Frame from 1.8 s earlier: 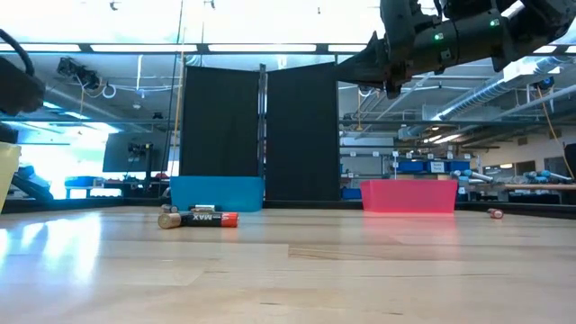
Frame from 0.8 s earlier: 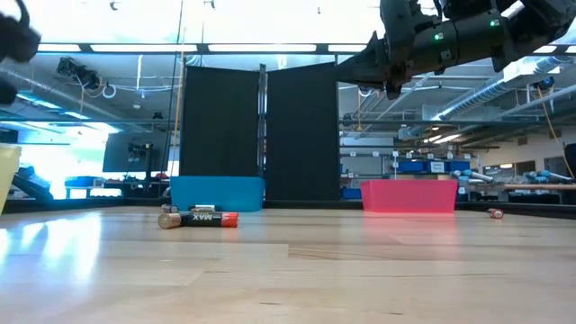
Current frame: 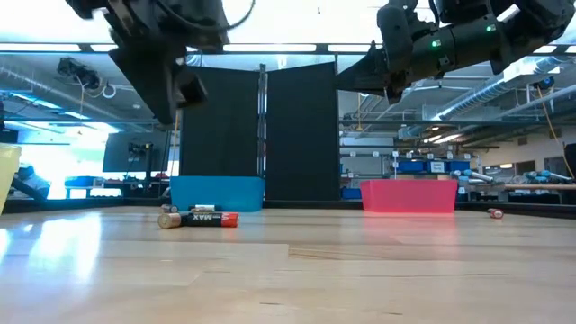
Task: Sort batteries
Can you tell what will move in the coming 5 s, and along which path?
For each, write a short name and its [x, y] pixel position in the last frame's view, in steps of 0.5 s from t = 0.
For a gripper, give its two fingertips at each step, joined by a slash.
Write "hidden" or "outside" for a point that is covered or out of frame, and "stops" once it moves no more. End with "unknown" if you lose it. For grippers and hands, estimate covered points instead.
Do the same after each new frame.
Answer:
red and black battery: [209, 220] [238, 219] [267, 219] [310, 219] [362, 220] [371, 220] [369, 221] [371, 219] [364, 192] [383, 126] hidden
robot's left gripper: [166, 121]/[166, 120] [208, 184]/[196, 180] [227, 210]/[216, 210] [257, 192]/[256, 192] [270, 135]/[270, 135] [267, 135]/[267, 135] [268, 134]/[268, 134] [269, 134]/[269, 134] [276, 121]/[276, 121] [288, 93]/[288, 93] [289, 90]/[289, 90]
robot's right gripper: [331, 84]/[331, 85] [332, 86]/[332, 87] [332, 92]/[333, 92] [344, 135]/[345, 136] [370, 202]/[372, 205] [370, 205]/[373, 209] [381, 216]/[386, 219] [367, 222]/[371, 222] [358, 200]/[359, 201] [375, 126]/[378, 126] [398, 183]/[402, 184]

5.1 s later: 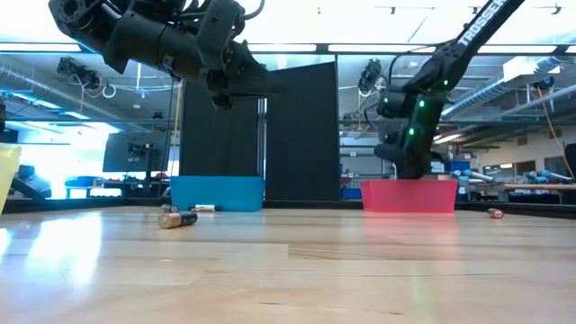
silver and black battery: [205, 208] [205, 208] [205, 208] [205, 208] [205, 208] [205, 208] [202, 208] [197, 208] [217, 182] [231, 152] hidden
robot's left gripper: [289, 90]/[289, 90] [289, 91]/[289, 90] [289, 88]/[289, 87] [228, 150]/[228, 150] [204, 191]/[204, 191] [208, 202]/[208, 205] [206, 206]/[206, 210] [199, 213]/[198, 215] [223, 193]/[223, 194] [240, 150]/[242, 150] [234, 189]/[236, 190]
robot's right gripper: [399, 190]/[403, 190] [406, 209]/[411, 208] [403, 170]/[412, 170] [396, 146]/[396, 147] [385, 140]/[385, 140] stops

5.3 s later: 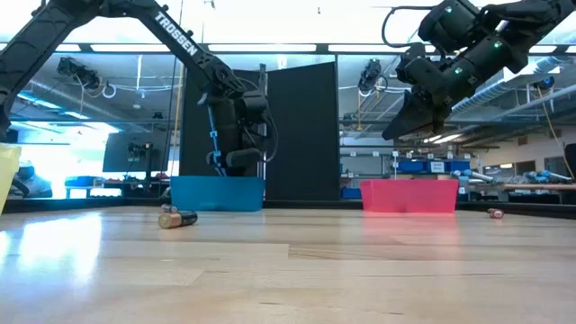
copper and black battery: [178, 220] [178, 220] [178, 220] [178, 220] [178, 220] [178, 220] [162, 219] [145, 218] [148, 214] [192, 170] hidden
robot's left gripper: [235, 194]/[237, 194] [233, 201]/[236, 202] [245, 156]/[250, 156] [222, 135]/[227, 132] [202, 149]/[212, 142] [190, 197]/[205, 194] [179, 203]/[194, 206] [137, 202]/[153, 206] [131, 226]/[146, 230] [187, 182]/[190, 183] outside
robot's right gripper: [384, 137]/[384, 138] [384, 137]/[384, 138] [384, 137]/[384, 138] [381, 131]/[382, 132] [378, 122]/[378, 123] stops

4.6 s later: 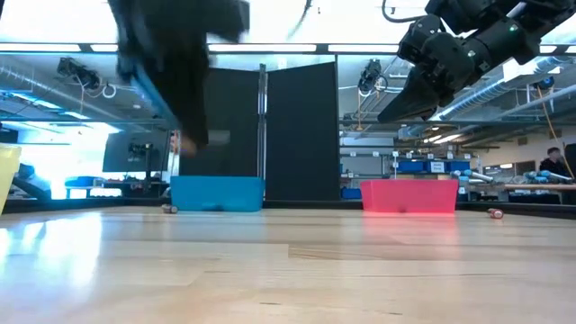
robot's left gripper: [197, 150]/[200, 151] outside outside outside outside outside [49, 91]/[49, 90] [227, 132]/[227, 132] [305, 104]/[305, 104] [305, 108]/[305, 108] [305, 109]/[305, 109]
robot's right gripper: [380, 120]/[380, 120] [380, 120]/[380, 120] [379, 116]/[379, 117] [379, 117]/[379, 117] [379, 117]/[379, 118] [380, 117]/[379, 118] [412, 97]/[410, 100] [512, 101]/[499, 111] outside outside outside

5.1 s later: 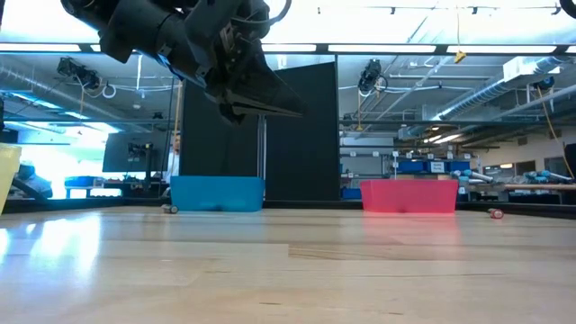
silver and red battery: hidden hidden hidden hidden hidden hidden [507, 164] [401, 56] [392, 4] [391, 1] [390, 0]
robot's left gripper: [305, 109]/[305, 109] [304, 111]/[304, 110] [304, 111]/[305, 111] [304, 111]/[305, 111] [304, 111]/[304, 111] [306, 109]/[306, 108] [347, 58]/[347, 57] [347, 6]/outside outside outside outside
robot's right gripper: outside outside outside outside outside outside [530, 193]/[524, 192] [402, 71]/[400, 75] [395, 24]/[392, 29] [394, 22]/[392, 28] [392, 16]/[389, 21]

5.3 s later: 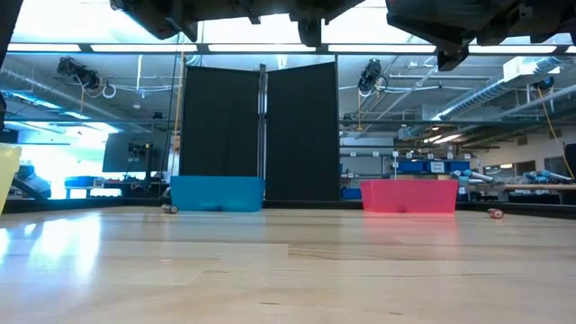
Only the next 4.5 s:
robot's left gripper: outside outside [242, 98]/[244, 98] [224, 173]/[225, 173] [224, 202]/[225, 202] [242, 178]/[248, 180] [251, 129]/[251, 130] [188, 145]/[188, 146] [174, 180]/[168, 181] [179, 197]/[164, 201]
robot's right gripper: [392, 14]/[388, 22] [388, 40]/[385, 55] [382, 82]/[382, 83] [382, 99]/[382, 99] [382, 101]/[382, 101] stops

